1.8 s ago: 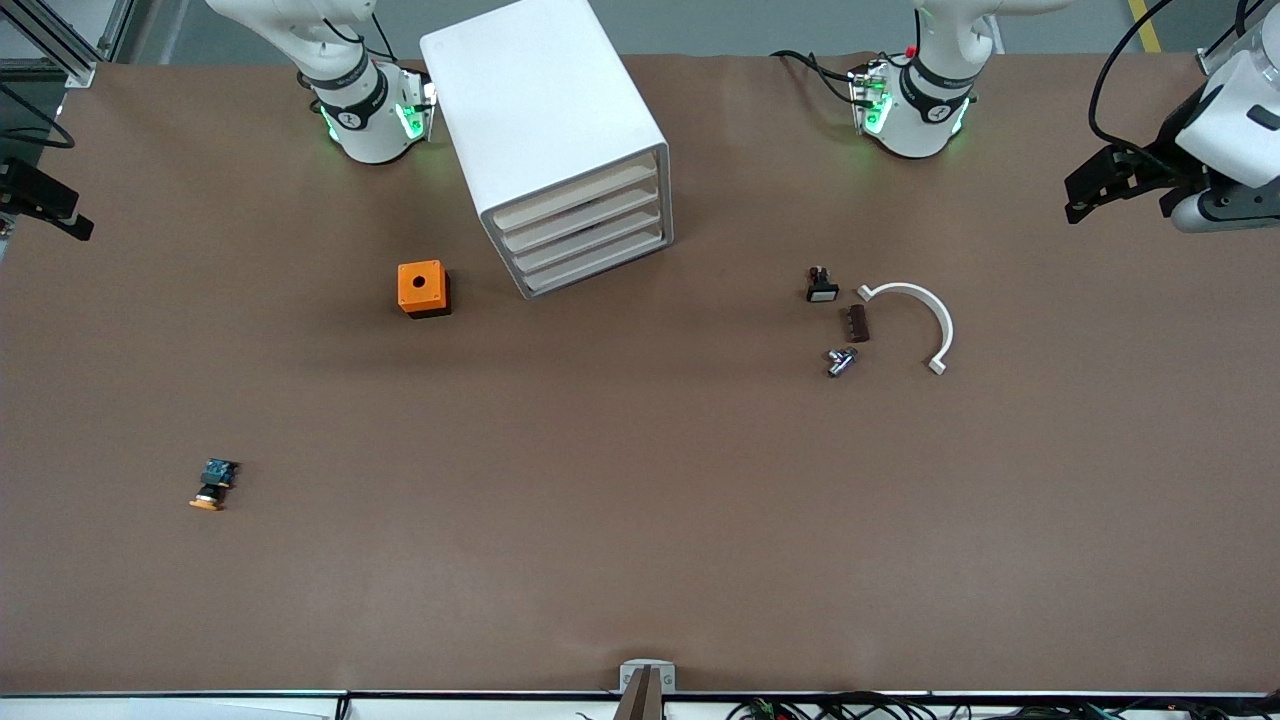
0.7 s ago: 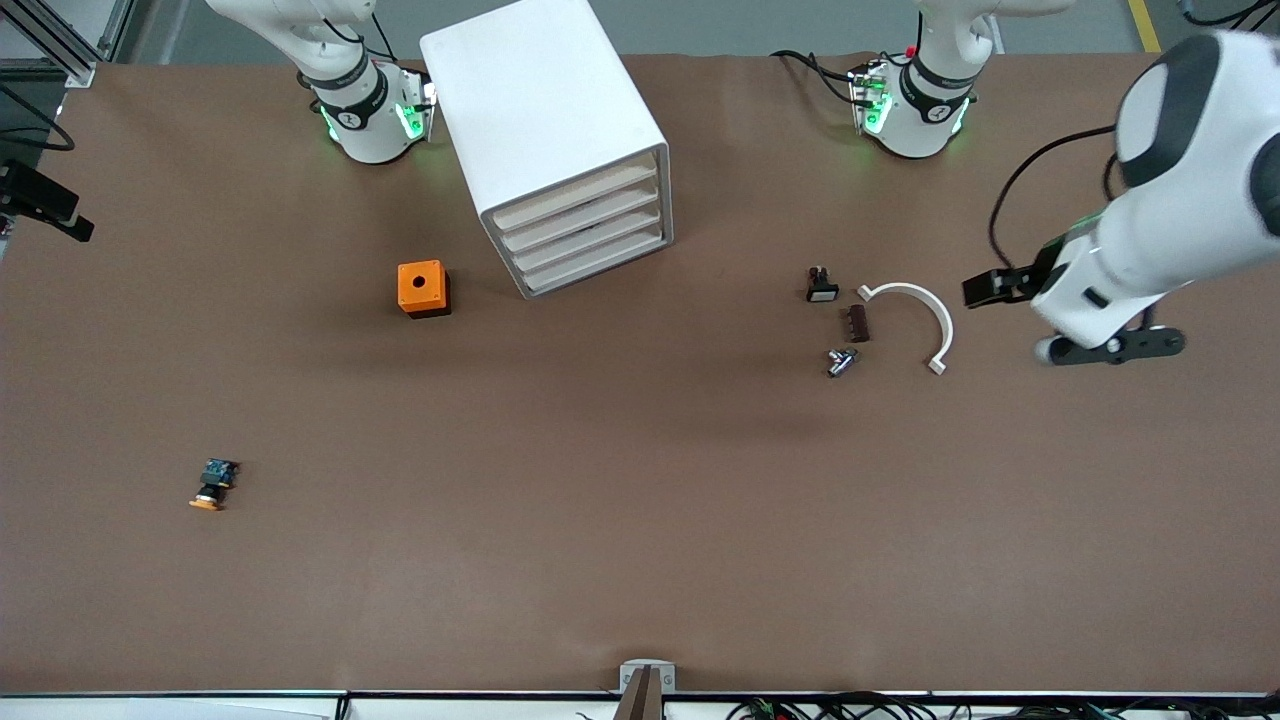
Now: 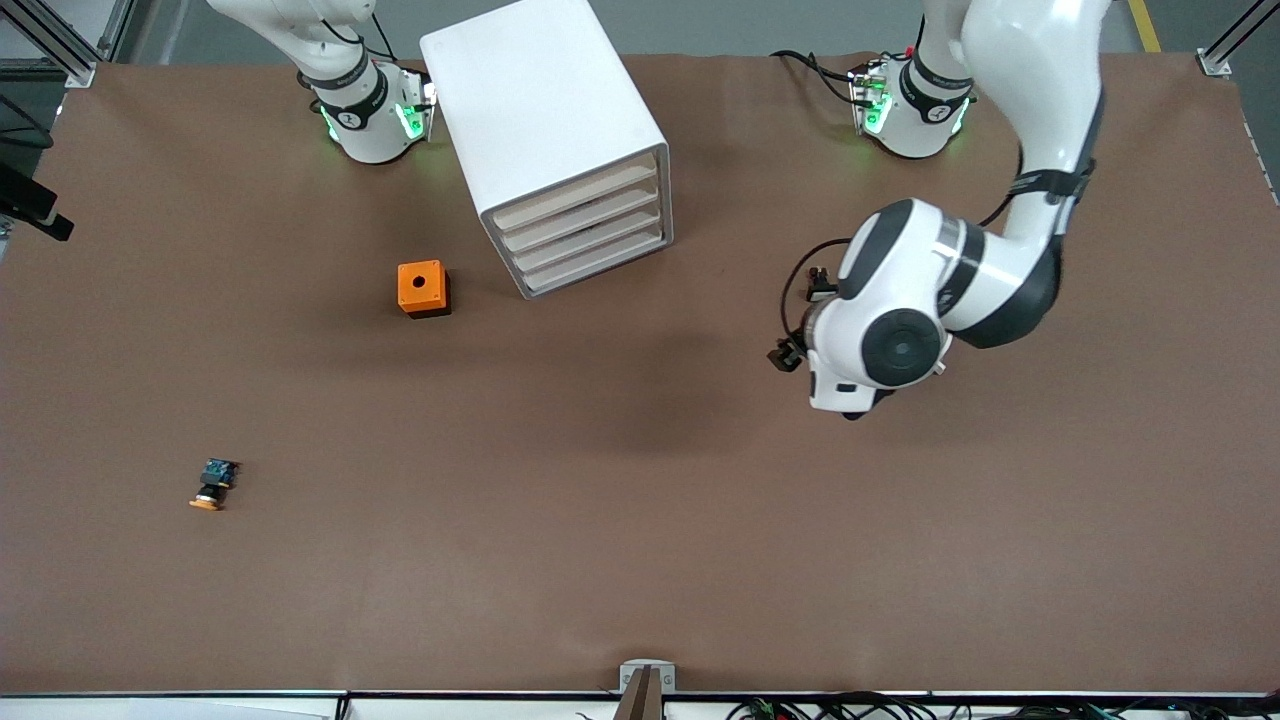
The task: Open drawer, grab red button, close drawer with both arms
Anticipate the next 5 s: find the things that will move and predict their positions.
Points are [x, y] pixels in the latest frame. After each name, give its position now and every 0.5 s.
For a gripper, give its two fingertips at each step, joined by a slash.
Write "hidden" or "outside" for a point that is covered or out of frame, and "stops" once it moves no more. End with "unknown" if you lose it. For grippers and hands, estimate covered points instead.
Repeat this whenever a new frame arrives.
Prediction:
white drawer: [550, 142] [550, 142] [550, 142] [550, 142] [550, 142] [562, 168] [579, 201] [595, 237] stops
red push button: hidden hidden hidden hidden hidden hidden [596, 240] [615, 277] stops
robot's left gripper: [783, 343]/[830, 302] [700, 307]/[716, 253] [649, 289]/[644, 242] [625, 254]/[615, 225] [606, 223]/[599, 200] [602, 210]/[601, 204] [631, 264]/[629, 257] [646, 298]/[644, 288] [663, 345]/[662, 299] [709, 384]/[711, 327] [781, 413]/[794, 349]
robot's right gripper: outside/[70, 235] [40, 282]/[114, 289] [64, 310]/[133, 318] [132, 306]/[196, 331] [245, 301]/[300, 339] [358, 299]/[404, 344] [420, 302]/[459, 349] [491, 289]/[525, 337] [546, 279]/[578, 325] [577, 267]/[609, 312] [596, 265]/[628, 308]

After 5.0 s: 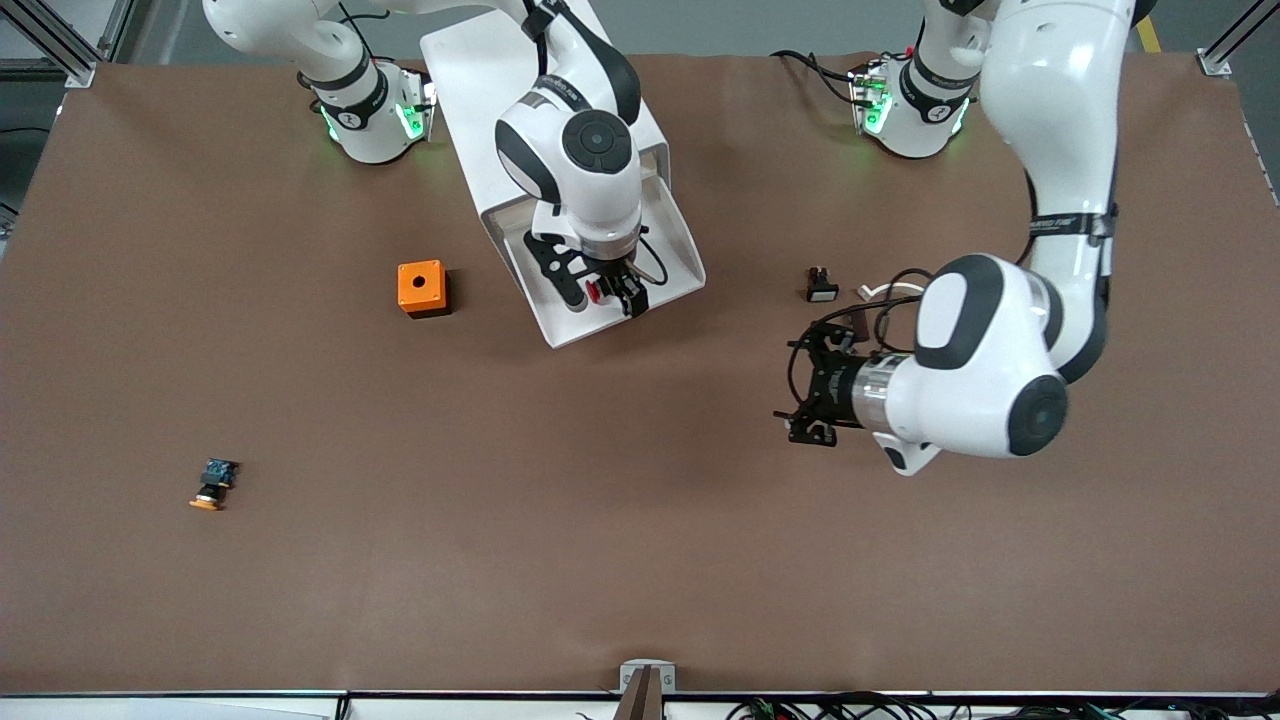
white drawer: [594, 240] [594, 240] [594, 240] [594, 240] [594, 240] [594, 240] [588, 229] [575, 202] [558, 160] [550, 142] [550, 142]
red push button: [612, 282] [612, 282] [612, 282] [507, 341] [378, 414] [296, 464] [284, 477] [283, 487] [291, 493] stops
robot's left gripper: [778, 412]/[791, 348] [806, 413]/[837, 357] [801, 404]/[847, 359] [777, 401]/[831, 371] [720, 391]/[777, 374] [676, 374]/[732, 366] [638, 336]/[692, 326] [605, 291]/[656, 277] [581, 247]/[631, 233] [578, 243]/[628, 229] [638, 335]/[690, 313]
robot's right gripper: [596, 265]/[628, 308] [603, 270]/[628, 302] [614, 274]/[630, 294] [527, 312]/[552, 326] [376, 400]/[404, 407] [290, 454]/[316, 458] [279, 471]/[304, 475] [275, 480]/[299, 483] [277, 491]/[302, 493] [255, 499]/[308, 502] [215, 468]/[274, 472]

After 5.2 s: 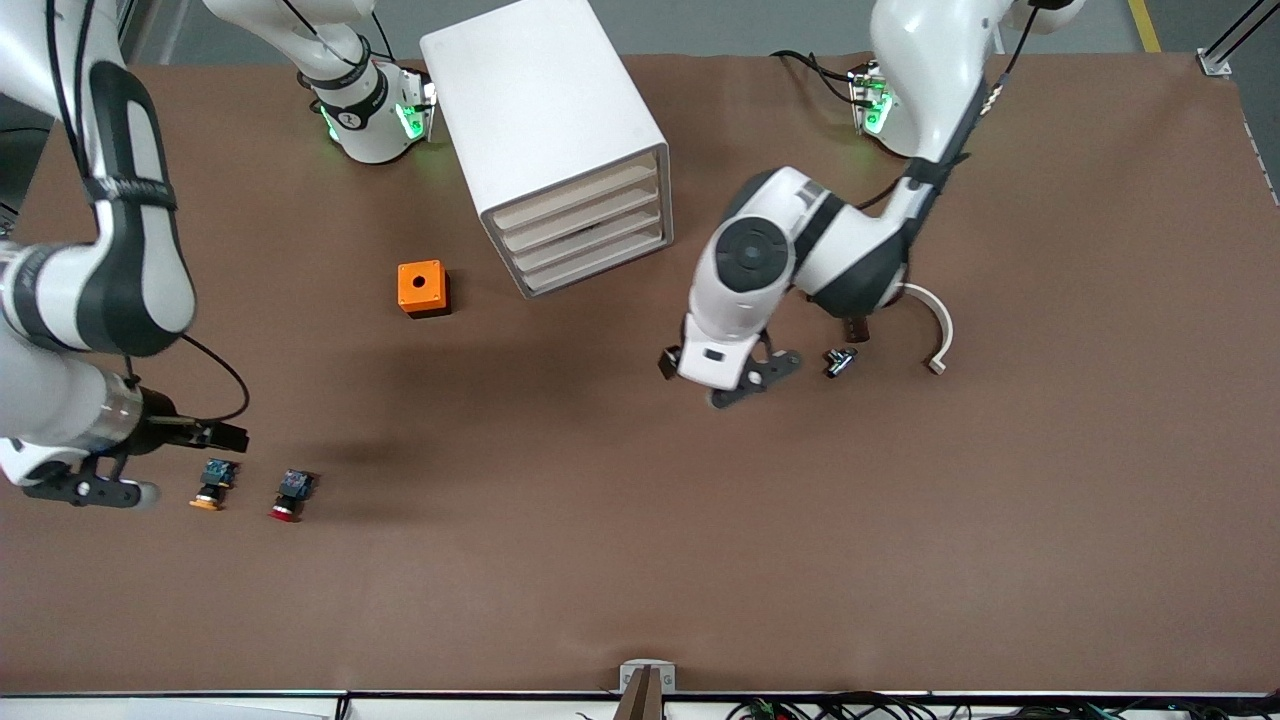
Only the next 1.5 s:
robot's left gripper: [678, 369]/[730, 343] [818, 422]/[872, 388] [952, 385]/[1016, 357] [1045, 298]/[1122, 279]
robot's right gripper: [181, 439]/[244, 446] [115, 400]/[186, 409] [102, 365]/[175, 375] [48, 289]/[127, 296]

